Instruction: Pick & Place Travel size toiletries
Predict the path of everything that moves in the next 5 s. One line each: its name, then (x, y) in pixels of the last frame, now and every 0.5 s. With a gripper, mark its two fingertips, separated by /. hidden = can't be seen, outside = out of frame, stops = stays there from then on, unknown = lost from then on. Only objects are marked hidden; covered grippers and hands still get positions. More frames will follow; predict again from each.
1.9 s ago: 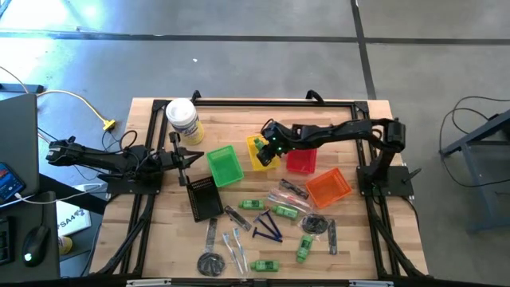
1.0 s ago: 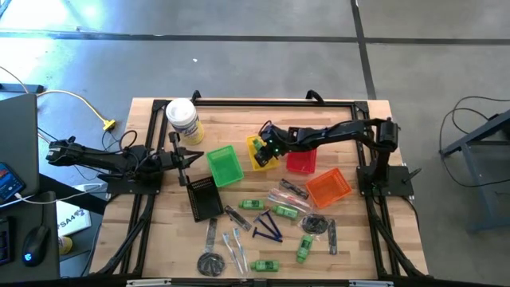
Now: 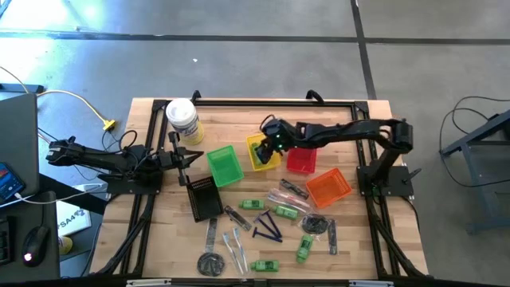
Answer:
robot's left gripper: (204, 153)/(204, 153) (204, 149)/(204, 149) (204, 149)/(204, 149) (204, 149)/(204, 149) (203, 146)/(203, 146) (204, 148)/(204, 148) (206, 153)/(206, 153) (207, 156)/(207, 156) (222, 159)/(222, 160) (248, 195)/(244, 203) (248, 234)/(242, 241)
robot's right gripper: (255, 149)/(260, 143) (278, 135)/(279, 130) (305, 154)/(305, 153) (317, 155)/(317, 155) (313, 160)/(313, 160) (313, 160)/(313, 160) (313, 155)/(313, 155) stops

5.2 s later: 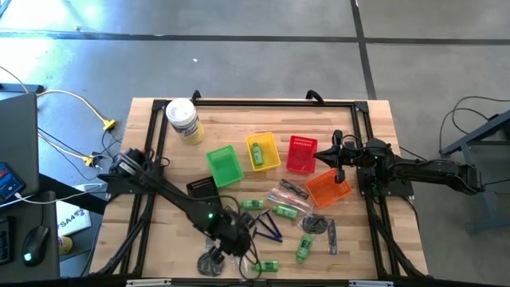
wrapped toothbrush: (241, 250) (241, 250) (241, 250) (241, 250) (241, 250) (244, 251) (236, 235) (225, 213) (214, 191) (203, 169) (200, 158)
robot's left gripper: (247, 240)/(240, 247) (246, 242)/(240, 248) (244, 242)/(237, 247) (244, 240)/(237, 245) (243, 240)/(236, 244) (241, 240)/(240, 240) (238, 231)/(238, 232) (222, 195)/(222, 196) (210, 166)/(210, 166) (204, 164)/(204, 164) (203, 158)/(203, 158)

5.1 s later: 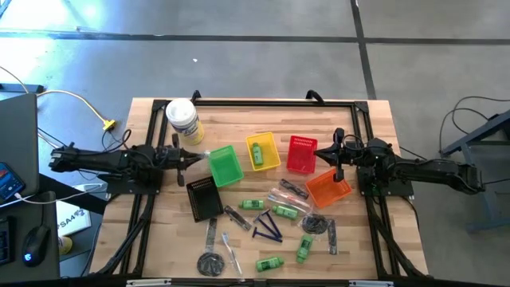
wrapped toothbrush: (199, 156) (219, 162) (232, 163) (231, 164) stops
robot's left gripper: (204, 156)/(204, 156) (217, 155)/(217, 156) (232, 163)/(232, 163) (235, 162)/(235, 162) (233, 164)/(233, 165) (228, 166)/(228, 166) (227, 170)/(227, 170) (230, 165)/(228, 169) (228, 159)/(226, 167) (217, 144)/(217, 152) (209, 146)/(209, 146)

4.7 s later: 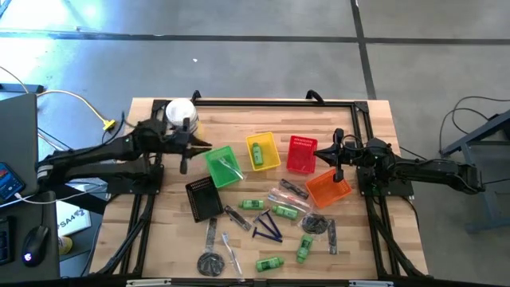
robot's left gripper: (212, 146)/(212, 147) (209, 152)/(209, 152) (210, 156)/(210, 156) (210, 157)/(210, 157) (210, 161)/(210, 161) stops
robot's right gripper: (313, 153)/(313, 153) (313, 153)/(313, 153) (313, 153)/(313, 152) (314, 152)/(314, 152) (314, 153)/(314, 153) (314, 151)/(314, 151) (314, 151)/(314, 151) (309, 169)/(309, 169) (313, 213)/(313, 213) (328, 240)/(334, 235) (328, 244)/(342, 236)

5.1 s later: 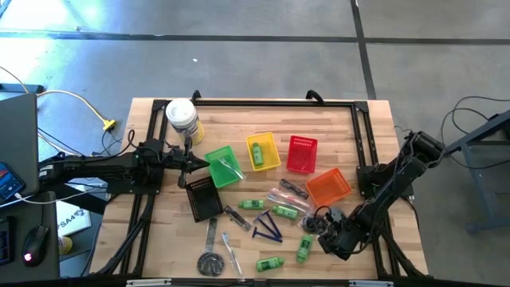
robot's right gripper: (329, 245)/(343, 237) (309, 224)/(318, 210) (302, 213)/(307, 198) (293, 212)/(293, 197) (300, 198)/(299, 188) (296, 192)/(296, 190) (279, 224)/(278, 222) (267, 237)/(266, 234) (266, 242)/(266, 235) (266, 240)/(266, 237) (259, 233)/(259, 232)

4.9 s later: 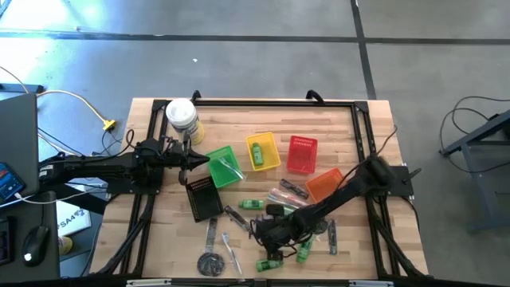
blue disposable razor: hidden (277, 200) (258, 193) (221, 197) (208, 193) (205, 192) (205, 190) (204, 192) (207, 183) stops
robot's left gripper: (210, 159)/(210, 159) (210, 159)/(210, 159) (209, 157)/(209, 157) (206, 155)/(206, 155) (206, 157)/(206, 157) (206, 157)/(206, 157) (206, 155)/(206, 155) (206, 159)/(206, 159) (204, 167)/(203, 168) (213, 167)/(210, 182) (225, 174)/(220, 192)
robot's right gripper: (262, 236)/(262, 235) (272, 208)/(272, 206) (255, 195)/(255, 194) (217, 202)/(217, 201) (202, 197)/(203, 195) (203, 195)/(203, 194) (204, 194)/(204, 193) (202, 197)/(202, 196) (209, 185)/(209, 183) (208, 181)/(208, 180) (208, 181)/(208, 179)

